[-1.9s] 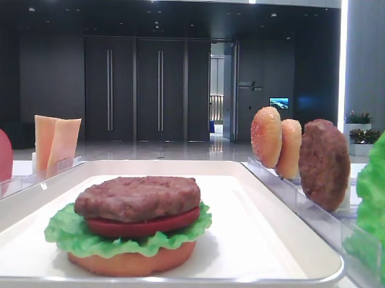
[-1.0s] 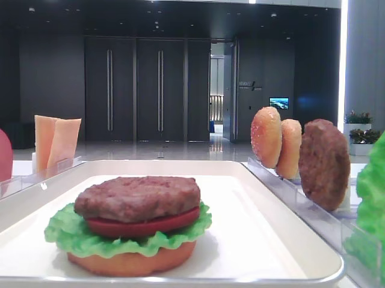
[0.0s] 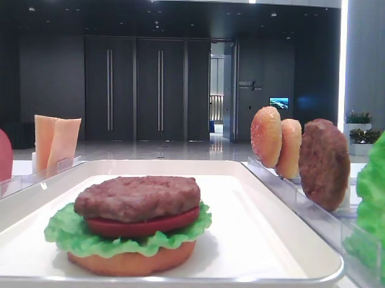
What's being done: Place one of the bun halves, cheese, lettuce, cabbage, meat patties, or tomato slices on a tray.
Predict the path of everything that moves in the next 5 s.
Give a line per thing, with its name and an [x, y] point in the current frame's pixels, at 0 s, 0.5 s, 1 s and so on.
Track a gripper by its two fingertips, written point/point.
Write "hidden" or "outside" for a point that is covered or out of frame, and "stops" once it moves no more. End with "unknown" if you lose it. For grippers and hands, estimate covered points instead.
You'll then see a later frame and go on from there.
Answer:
orange cheese slice: [63, 146] [63, 146] [63, 146] [63, 146] [63, 146] [63, 146] [63, 146] [63, 146] [63, 147] [61, 146] [63, 118]
robot's left gripper: outside outside [4, 45]/[38, 43] [29, 62]/[63, 61] [56, 89]/[89, 90] [58, 110]/[92, 111] [58, 124]/[91, 126] [54, 133]/[87, 136] [57, 138]/[80, 141] [64, 139]/[66, 139] [66, 120]/[68, 120]

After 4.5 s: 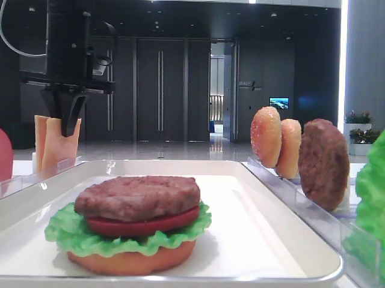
orange cheese slice: [61, 146] [63, 117] [66, 87] [85, 77] [115, 79] [144, 84] [158, 139] [152, 149] [143, 155] [134, 160] [129, 164]
robot's left gripper: [64, 139]/[66, 139] [66, 119]/[69, 119] [65, 82]/[67, 82] [62, 62]/[65, 61] [72, 46]/[75, 44] [148, 70]/[151, 67] [164, 118]/[167, 115] [158, 130]/[161, 127] [143, 142]/[146, 139] [134, 152]/[139, 149] [119, 163]/[152, 137]

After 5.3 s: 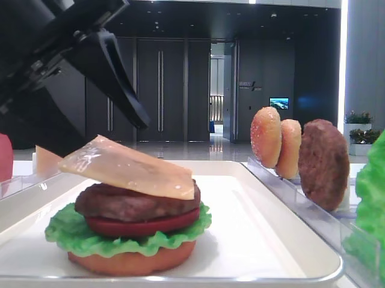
orange cheese slice: [126, 169] [128, 179] [128, 183] stops
robot's left gripper: [113, 168]/[158, 133] [90, 188]/[152, 143] [66, 174]/[131, 129] outside/[64, 92] outside outside outside stops

